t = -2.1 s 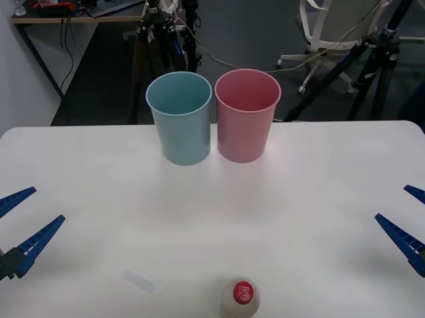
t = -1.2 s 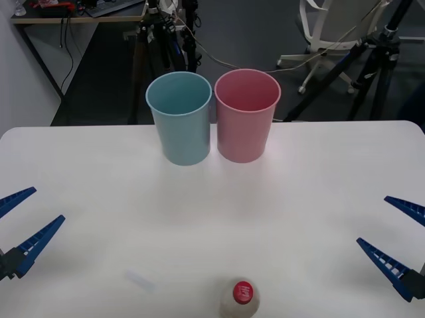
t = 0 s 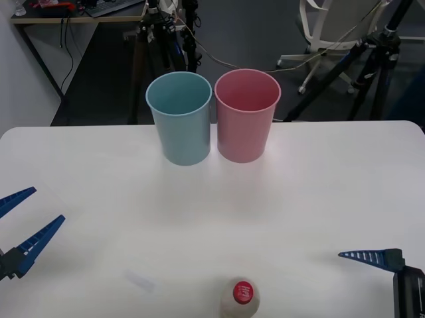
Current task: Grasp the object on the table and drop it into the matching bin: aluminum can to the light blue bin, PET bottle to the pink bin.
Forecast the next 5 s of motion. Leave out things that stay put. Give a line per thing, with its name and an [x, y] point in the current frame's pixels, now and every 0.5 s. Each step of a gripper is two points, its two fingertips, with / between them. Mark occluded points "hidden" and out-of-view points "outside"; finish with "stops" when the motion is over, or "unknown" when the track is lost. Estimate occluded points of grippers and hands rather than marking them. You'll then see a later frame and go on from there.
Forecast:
PET bottle with red cap: [240, 300] [240, 300] [240, 300] [240, 300] [240, 300] [240, 298] [240, 295] [247, 292] [266, 277] [299, 239] [330, 203]
robot's right gripper: outside/[343, 259] outside/[310, 267] outside/[281, 265] outside/[261, 272] outside/[241, 271] outside/[230, 271] [225, 317]/[226, 278] [232, 303]/[232, 290] [248, 288]/[250, 274] [285, 227]/[290, 218] [318, 201]/[325, 195]

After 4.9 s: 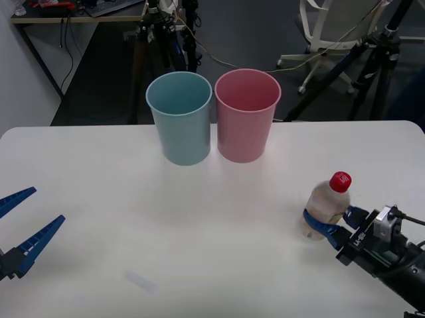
PET bottle with red cap: [325, 208] [343, 187] [360, 167] [371, 124] [382, 81] [359, 51] [317, 34] [289, 24] [282, 18] [269, 22] [257, 27]
robot's right gripper: [310, 206]/[317, 199] [332, 194]/[340, 189] [343, 165]/[351, 159] [353, 123]/[362, 116] [362, 78]/[370, 72] [346, 42]/[355, 38] [295, 31]/[303, 27] [273, 20]/[281, 17] [271, 16]/[279, 13] [255, 21]/[264, 18] [243, 27]/[252, 23]

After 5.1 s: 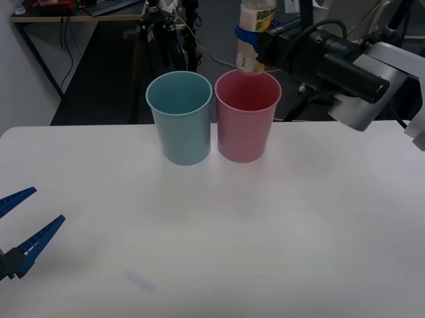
PET bottle with red cap: [255, 28] [247, 57] [245, 103] [248, 122] stops
robot's right gripper: [243, 27]/[251, 24] [236, 30]/[252, 24] [226, 34]/[262, 20] [226, 33]/[261, 19] [242, 39]/[278, 23] [267, 55]/[305, 34] [295, 69]/[336, 47] [320, 102]/[355, 82] [324, 143]/[356, 119] [326, 183]/[356, 156] [330, 194]/[362, 168]

